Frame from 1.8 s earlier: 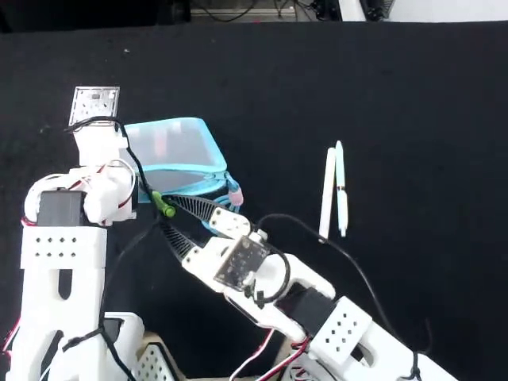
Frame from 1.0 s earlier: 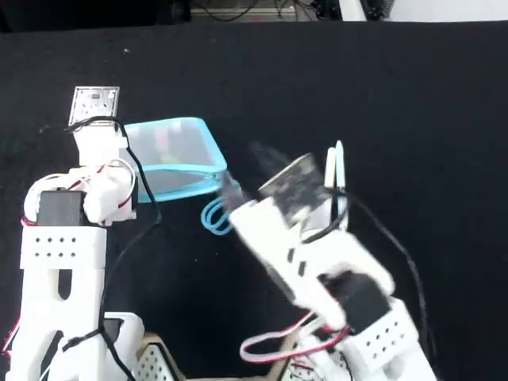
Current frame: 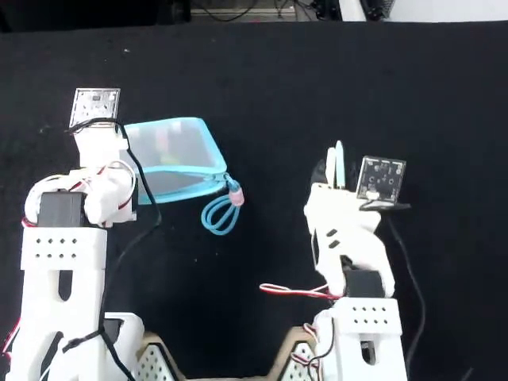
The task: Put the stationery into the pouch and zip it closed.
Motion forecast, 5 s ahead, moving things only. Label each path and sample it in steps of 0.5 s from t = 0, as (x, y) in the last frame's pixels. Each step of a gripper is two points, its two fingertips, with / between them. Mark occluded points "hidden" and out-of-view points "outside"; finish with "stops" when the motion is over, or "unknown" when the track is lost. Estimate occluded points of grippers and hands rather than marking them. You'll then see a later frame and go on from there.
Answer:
white pen: (327, 195) (327, 195) (327, 195) (327, 195) (327, 195) (327, 195) (327, 195) (327, 195) (327, 195) (327, 195) (312, 192)
right gripper: (322, 159)/(355, 162) (323, 156)/(356, 160) (323, 160)/(355, 163) (322, 166)/(352, 167) (321, 168)/(348, 171) (321, 170)/(346, 175) (322, 169)/(347, 175) (323, 169)/(347, 174) (323, 167)/(343, 172) (324, 165)/(340, 169) (316, 165)/(332, 168)

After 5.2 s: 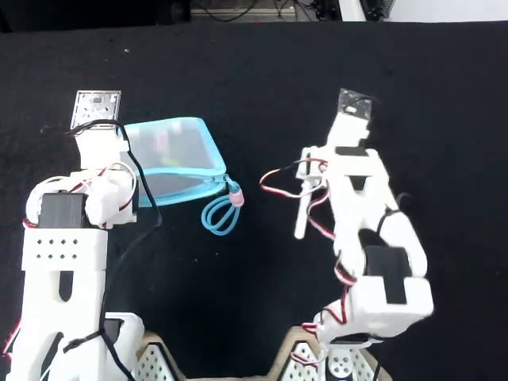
white pen: (306, 191) (308, 192) (310, 192) (312, 193) (309, 197) (306, 202) (304, 204) stops
right gripper: (314, 165)/(329, 167) (316, 166)/(331, 168) (318, 167)/(333, 169) (320, 167)/(335, 170) (312, 168)/(328, 169) (304, 168)/(321, 169) (299, 170)/(317, 170) (295, 173)/(315, 171) (295, 175)/(315, 172) (294, 172)/(314, 169) (294, 173)/(311, 169)

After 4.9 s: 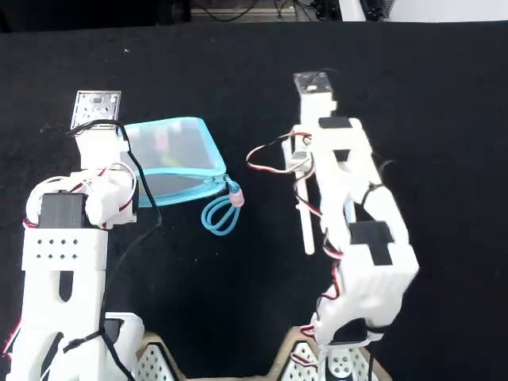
white pen: (304, 206) (305, 206) (306, 209) (306, 216) (306, 216) (324, 204) (330, 202) (253, 185) (196, 166) (181, 157) (180, 163)
right gripper: (294, 171)/(313, 167) (292, 179)/(305, 174) (289, 186)/(301, 180) (287, 195)/(297, 188) (287, 195)/(297, 189) (307, 178)/(319, 172) (314, 154)/(333, 152) (238, 149)/(258, 141) (184, 140)/(206, 130) (173, 137)/(193, 127) (173, 147)/(190, 138)

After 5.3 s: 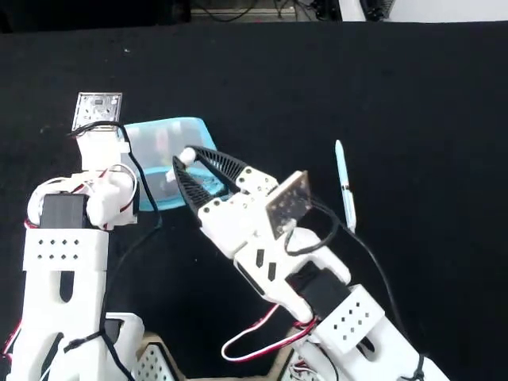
white pen: (179, 165) (168, 181) (158, 196) (156, 194) (148, 161) stops
right gripper: (174, 156)/(187, 147) (171, 185)/(183, 172) (167, 214)/(179, 198) (165, 219)/(179, 201) (164, 222)/(197, 182) (268, 167)/(312, 154) (317, 140)/(366, 138) (326, 134)/(364, 132) (330, 134)/(346, 133) (343, 136)/(375, 135) (348, 129)/(379, 133)

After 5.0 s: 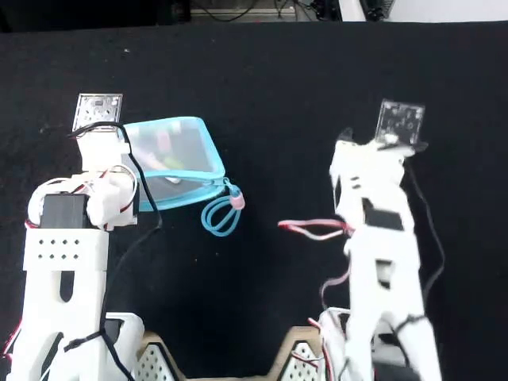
light blue pen: hidden (345, 188) (345, 188) (345, 188) (340, 186) (324, 202) (317, 217) (316, 218) (317, 219) (317, 222) (305, 223)
right gripper: (348, 129)/(379, 133) (345, 141)/(373, 145) (340, 148)/(365, 150) (334, 153)/(357, 153) (330, 155)/(342, 154) (308, 171)/(318, 167) (295, 194)/(304, 188) (292, 195)/(301, 189) (293, 196)/(301, 189) (294, 195)/(302, 189) (286, 189)/(297, 184)

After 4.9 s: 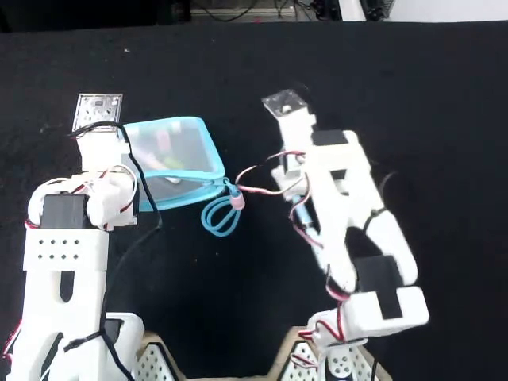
light blue pen: (307, 222) (297, 225) (293, 220) (294, 210) (288, 200) (273, 190) (252, 185) (223, 189) (193, 194) (188, 190) (181, 186)
right gripper: (287, 190)/(298, 185) (282, 184)/(293, 181) (282, 178)/(294, 175) (285, 171)/(299, 169) (282, 165)/(297, 162) (267, 161)/(284, 156) (247, 164)/(263, 156) (217, 178)/(231, 168) (187, 192)/(199, 179) (183, 190)/(194, 178) (187, 201)/(197, 189)

